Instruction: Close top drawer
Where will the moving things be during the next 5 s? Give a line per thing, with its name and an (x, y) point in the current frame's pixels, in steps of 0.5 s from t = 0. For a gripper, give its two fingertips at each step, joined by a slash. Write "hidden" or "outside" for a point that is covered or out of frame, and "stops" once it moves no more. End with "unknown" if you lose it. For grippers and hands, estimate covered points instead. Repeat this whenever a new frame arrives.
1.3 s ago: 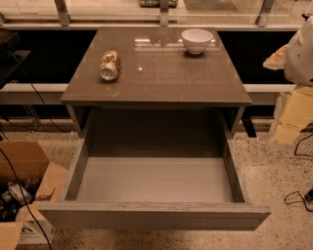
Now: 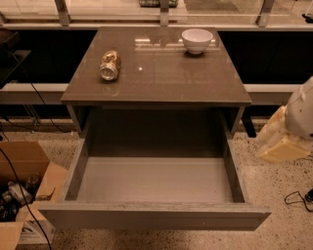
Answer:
grey top drawer: (155, 167) (155, 167) (155, 167) (155, 167) (155, 167) (155, 165) (155, 156) (155, 150) (155, 147) (155, 144) (155, 139)
robot gripper: (259, 155)/(257, 140) (257, 180)/(254, 173) (251, 182)/(249, 175) (238, 209)/(237, 201) (229, 229)/(228, 222) (219, 225)/(218, 219) (215, 215)/(213, 209) (214, 209)/(211, 204) (210, 195)/(209, 189) (206, 181)/(207, 176) (203, 167)/(204, 161)

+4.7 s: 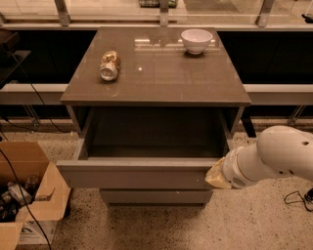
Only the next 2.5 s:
grey top drawer: (155, 143) (155, 138) (155, 133) (155, 132) (155, 130) (155, 128)
robot gripper: (206, 181)/(206, 175) (202, 164)/(204, 158) (201, 156)/(202, 150) (194, 157)/(196, 152) (191, 155)/(193, 150) (190, 152)/(192, 147)

